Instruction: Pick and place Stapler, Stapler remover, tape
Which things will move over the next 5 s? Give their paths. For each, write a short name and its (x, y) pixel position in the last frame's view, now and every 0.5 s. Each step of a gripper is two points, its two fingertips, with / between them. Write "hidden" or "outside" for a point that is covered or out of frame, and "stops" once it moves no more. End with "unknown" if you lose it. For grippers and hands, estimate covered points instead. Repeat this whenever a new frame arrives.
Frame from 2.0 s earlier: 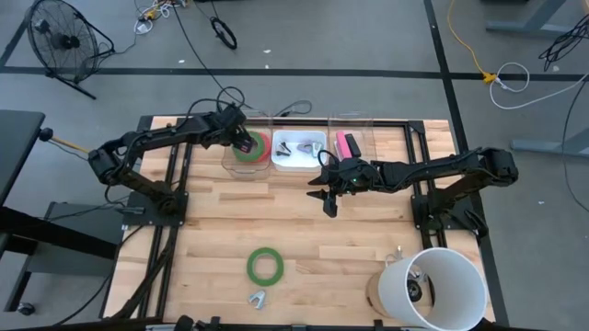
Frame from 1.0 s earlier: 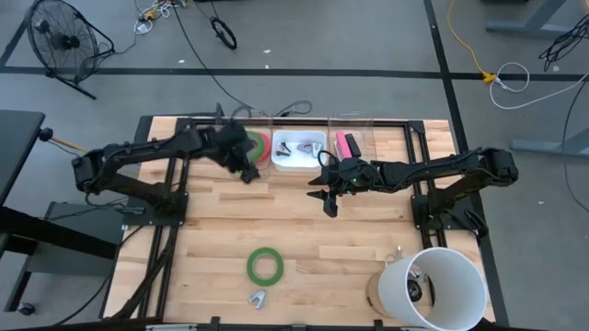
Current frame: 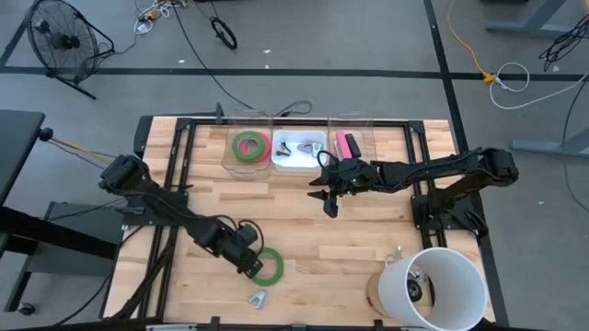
green tape roll: (265, 267) (267, 268) (263, 269) (264, 255) (265, 230) (247, 175) (247, 149) (247, 143) stops
robot's left gripper: (247, 256)/(255, 264) (251, 258)/(259, 266) (255, 252)/(260, 260) (262, 249)/(265, 253) (259, 213)/(261, 218) (240, 157)/(243, 162) (240, 130)/(243, 133) (240, 132)/(244, 134) (236, 130)/(247, 135) (239, 133)/(248, 138) (247, 191)/(252, 200)

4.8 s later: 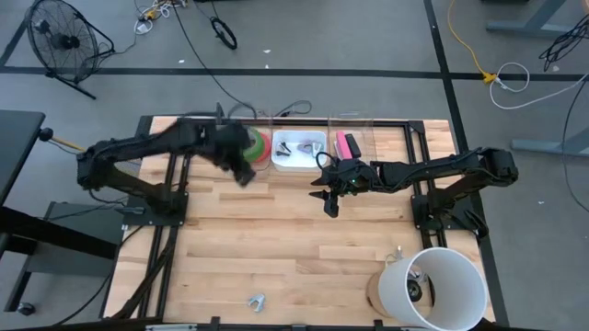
robot's left gripper: (245, 164)/(251, 171) (246, 237)/(249, 249) (249, 290)/(250, 303) (249, 289)/(251, 301) (250, 295)/(252, 307) (252, 295)/(254, 304) (250, 297)/(252, 306) (259, 289)/(260, 291) (276, 257)/(276, 260) (285, 197)/(286, 200) (287, 181)/(287, 183)

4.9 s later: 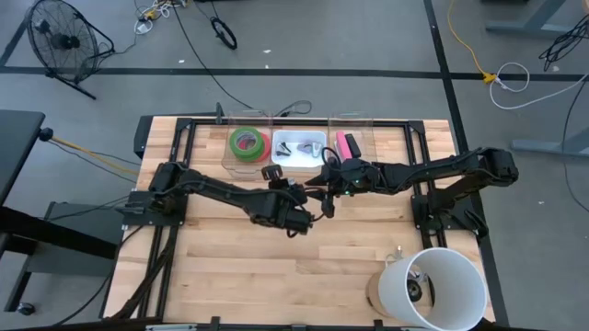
light blue staple remover: hidden hidden (292, 191) (290, 193) (290, 192) (290, 189) (294, 166) (304, 142) (308, 135) (302, 148) (301, 151)
robot's left gripper: (286, 180)/(287, 182) (291, 185)/(292, 187) (287, 186)/(288, 189) (287, 187)/(288, 189) (288, 187)/(289, 189) (287, 185)/(289, 190) (275, 180)/(277, 185) (266, 186)/(269, 190) (269, 184)/(272, 189) (270, 183)/(273, 187) (269, 171)/(272, 175)
robot's right gripper: (304, 193)/(305, 184) (296, 196)/(297, 186) (294, 194)/(296, 179) (295, 197)/(297, 183) (295, 193)/(296, 185) (295, 191)/(295, 190) (299, 173)/(299, 172) (311, 131)/(311, 131) (313, 133)/(314, 133) (308, 137)/(313, 130) (302, 151)/(303, 139)

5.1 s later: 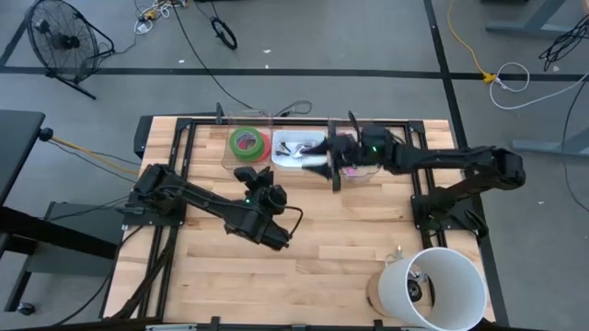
robot's left gripper: (268, 167)/(271, 171) (256, 151)/(259, 156) (273, 180)/(277, 186) (297, 189)/(301, 194) (294, 177)/(297, 181) (293, 167)/(297, 171) (289, 159)/(292, 163) (290, 156)/(293, 160) (279, 160)/(281, 163) (245, 177)/(247, 180) (231, 173)/(231, 176)
robot's right gripper: (302, 163)/(302, 150) (308, 213)/(304, 198) (308, 213)/(304, 199) (330, 201)/(326, 186) (375, 199)/(369, 184) (386, 197)/(381, 183) (413, 179)/(410, 164) (395, 184)/(393, 170) (379, 190)/(378, 177) stops

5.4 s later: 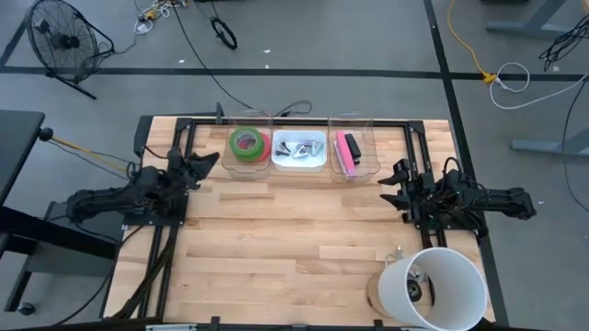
robot's left gripper: (219, 153)/(218, 155) (218, 152)/(218, 154) (217, 151)/(217, 152) (218, 152)/(218, 154) (231, 180)/(232, 185) (230, 199)/(229, 205) (228, 207)/(227, 212) (230, 199)/(229, 205) stops
robot's right gripper: (381, 194)/(378, 181) (380, 199)/(377, 187) (373, 203)/(371, 190) stops

